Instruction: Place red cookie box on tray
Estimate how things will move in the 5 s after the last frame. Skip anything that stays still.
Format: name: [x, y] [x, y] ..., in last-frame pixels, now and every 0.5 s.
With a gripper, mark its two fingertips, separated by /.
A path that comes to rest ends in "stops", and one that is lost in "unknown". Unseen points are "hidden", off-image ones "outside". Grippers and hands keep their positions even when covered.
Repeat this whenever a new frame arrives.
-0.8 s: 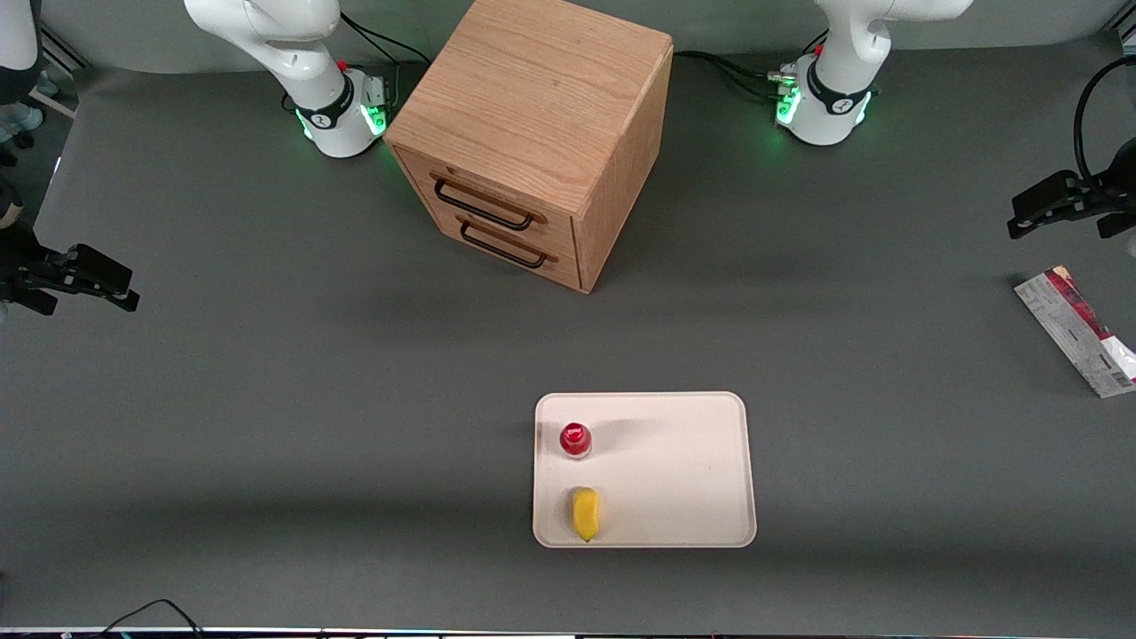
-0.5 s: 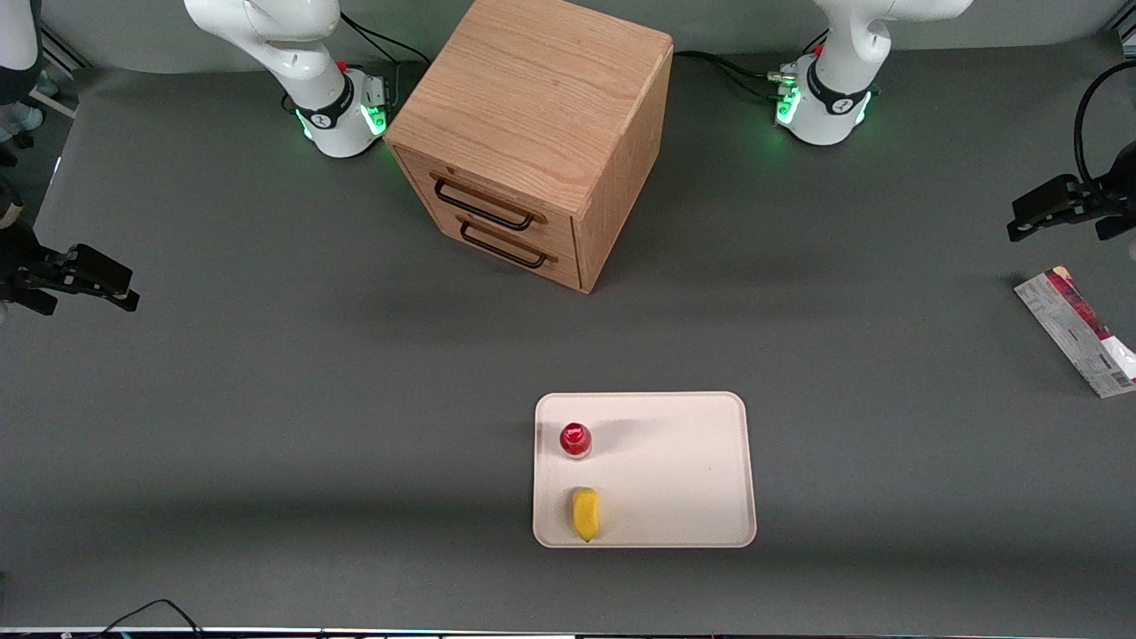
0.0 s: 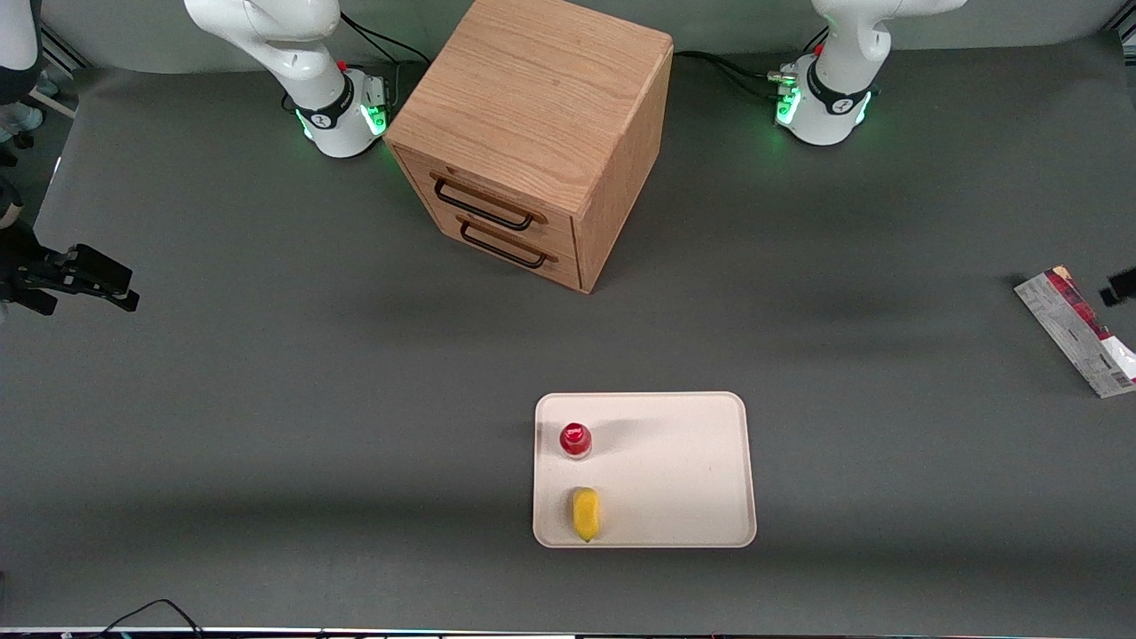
red cookie box: [1077, 332] [1077, 332] [1077, 332] [1077, 332] [1078, 332] [1088, 339] [1116, 366] [1042, 402] [886, 412] [766, 420] [737, 444]
gripper: [1102, 297]/outside outside [1125, 333]/outside [1075, 352]/[1119, 334] [1077, 347]/[1100, 337] [1089, 342]/[1092, 341] [1132, 374]/[1134, 374] [1048, 425]/[1053, 426] [840, 416]/[844, 416] [753, 431]/[756, 431] [727, 454]/[731, 454]

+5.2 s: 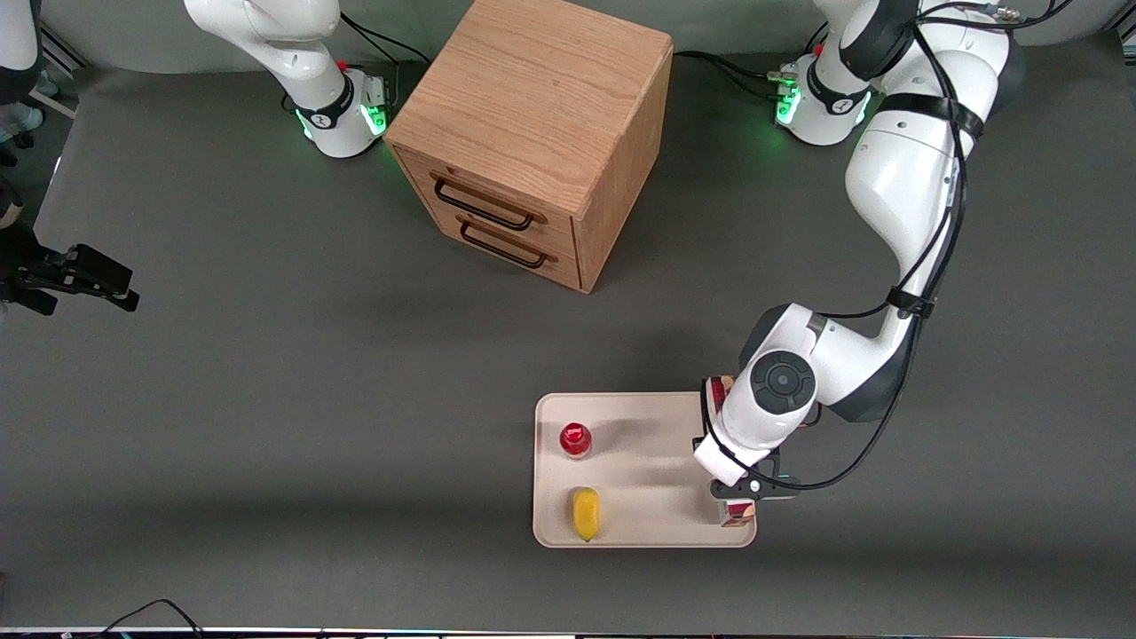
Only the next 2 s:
gripper: [722, 459]/[726, 459] [717, 465]/[733, 465] [731, 462]/[788, 458] [841, 397]/[911, 398] [969, 287]/[1050, 286]

